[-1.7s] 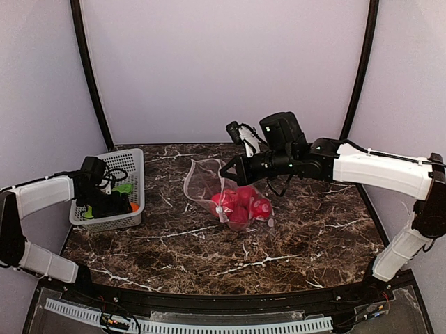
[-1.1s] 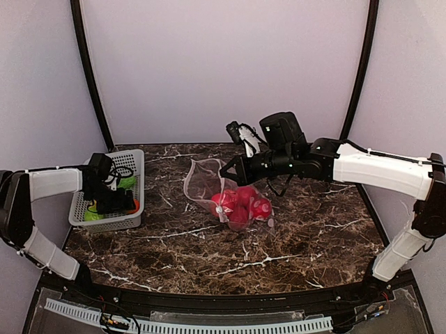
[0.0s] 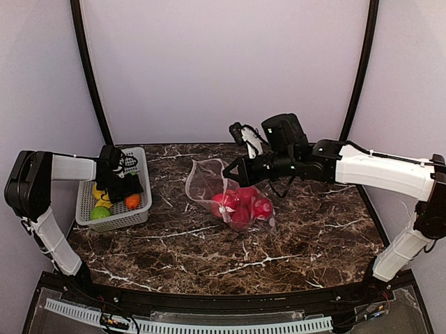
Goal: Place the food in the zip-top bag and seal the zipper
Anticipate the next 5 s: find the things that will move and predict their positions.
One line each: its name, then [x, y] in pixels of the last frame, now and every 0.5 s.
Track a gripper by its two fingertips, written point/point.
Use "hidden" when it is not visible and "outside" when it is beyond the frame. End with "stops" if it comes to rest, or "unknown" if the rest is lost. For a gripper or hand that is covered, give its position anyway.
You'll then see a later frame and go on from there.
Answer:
green and orange mango: [130, 193] [129, 192] [139, 178] [180, 178] [200, 186] [210, 184] [222, 196] [243, 207] [241, 212] stops
left gripper: [143, 191]/[123, 191] [139, 190]/[122, 190] [149, 173]/[137, 172] [192, 174]/[184, 170] [211, 181]/[205, 175] [217, 177]/[215, 168] [216, 180]/[217, 167] [213, 176]/[215, 166] [176, 154]/[173, 149] [127, 180]/[120, 170] [113, 198]/[107, 186]

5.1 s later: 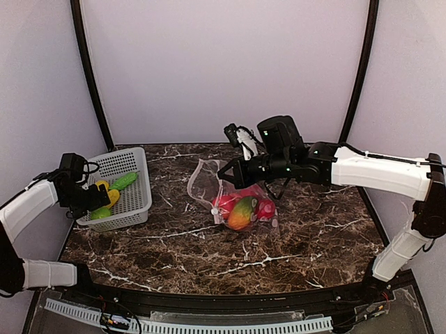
round green fruit: [100, 214] [101, 214] [102, 214] [101, 210] [100, 205] [123, 187] [164, 173] [192, 179] [207, 185] [209, 192] [204, 198]
left gripper: [109, 203]/[105, 191] [111, 208]/[96, 209] [111, 209]/[94, 211] [110, 205]/[94, 207] [109, 199]/[95, 201] [131, 178]/[120, 179] [173, 163]/[166, 162] [203, 170]/[196, 167] [214, 179]/[209, 170] [214, 181]/[212, 171] [205, 175]/[203, 170]

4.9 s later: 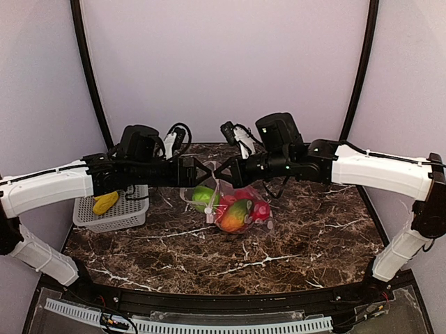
yellow corn cob: [105, 202] [105, 202] [105, 202] [105, 203] [105, 203] [108, 201] [121, 187] [135, 173] [165, 182] [189, 187] [206, 189]
left gripper: [211, 175]/[210, 170] [163, 174]/[159, 168] [112, 184]/[107, 173] [111, 192]/[103, 185] [111, 201]/[101, 196] [113, 206]/[101, 204] [125, 194]/[115, 191] [137, 183]/[129, 178] [164, 193]/[158, 186] [187, 198]/[181, 188] [200, 197]/[195, 188]
right gripper: [215, 175]/[214, 172] [215, 175]/[214, 172] [215, 176]/[215, 173] [216, 176]/[215, 172] [217, 176]/[216, 172] [217, 175]/[216, 172] [216, 175]/[215, 172] [214, 175]/[213, 172] [212, 176]/[211, 172] [210, 176]/[209, 173] [207, 181]/[206, 178]

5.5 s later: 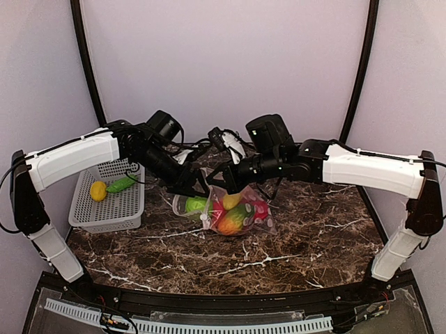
yellow lemon: [98, 191] [98, 191] [98, 191] [98, 191] [98, 191] [98, 191] [98, 191] [97, 186] [113, 162] [182, 188] [199, 185]
left gripper: [208, 196]/[208, 188] [199, 183]/[197, 177] [147, 165]/[144, 158] [116, 175]/[107, 172] [108, 183]/[95, 183] [105, 188]/[91, 188] [106, 189]/[91, 190] [104, 183]/[90, 184] [118, 161]/[110, 158] [187, 189]/[180, 181] [206, 186]/[199, 178]
right gripper: [206, 182]/[206, 178] [208, 180]/[207, 176] [209, 178]/[208, 175] [213, 177]/[213, 174] [216, 177]/[215, 174] [216, 177]/[215, 174] [216, 177]/[215, 174] [216, 177]/[215, 174] [212, 177]/[211, 173] stops

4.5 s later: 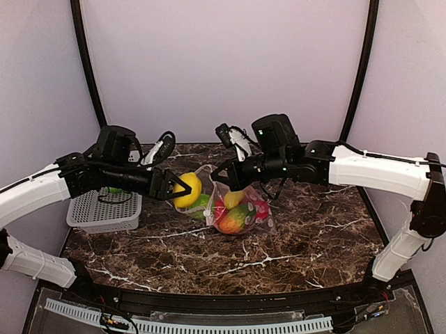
yellow lemon: [187, 190] [200, 185] [205, 186] [207, 189] [212, 194] [224, 204] stops
left gripper: [192, 191]/[185, 183] [206, 186]/[199, 178] [212, 185]/[207, 177] [213, 185]/[209, 176] [206, 180]/[203, 174] [176, 164]/[173, 159] [130, 162]/[123, 156] [124, 177]/[112, 175] [125, 182]/[112, 182] [124, 188]/[113, 186] [122, 191]/[114, 187]

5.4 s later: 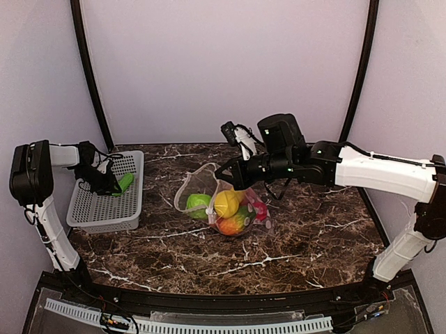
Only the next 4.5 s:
green and orange mango: [234, 221] [234, 221] [234, 221] [234, 220] [235, 220] [235, 219] [235, 220] [239, 221] [247, 215] [243, 221]
round green fruit: [199, 206] [199, 206] [199, 206] [199, 206] [199, 204] [199, 202] [199, 202] [205, 199] [209, 200] [204, 208]
yellow corn cob: [234, 196] [234, 196] [234, 196] [234, 195] [235, 194] [236, 193] [236, 193] [239, 194] [246, 190] [241, 195]
yellow lemon: [226, 204] [226, 204] [226, 204] [226, 204] [226, 203] [225, 202] [226, 203] [233, 204] [236, 199] [231, 205]
green cucumber: [123, 184] [123, 184] [120, 178] [120, 169] [161, 181] [185, 193] [193, 190] [206, 186] [198, 191] [210, 183]
clear zip-top bag: [224, 200] [224, 200] [224, 200] [224, 200] [224, 199] [224, 198] [225, 199] [229, 200] [235, 195] [230, 201]
left gripper: [121, 191]/[114, 187] [121, 191]/[114, 187] [119, 187]/[112, 183] [118, 180]/[112, 175] [156, 194]/[150, 188] [178, 207]/[173, 201] [185, 202]/[180, 195] [198, 196]/[193, 188] [187, 201]/[184, 194] [202, 191]/[199, 184]
right gripper: [215, 175]/[215, 172] [215, 176]/[215, 172] [215, 176]/[215, 172] [215, 175]/[215, 171] [215, 173]/[215, 169] [215, 171]/[215, 168] [214, 174]/[213, 171] [214, 180]/[213, 176] [225, 168]/[224, 164] [214, 179]/[213, 176]

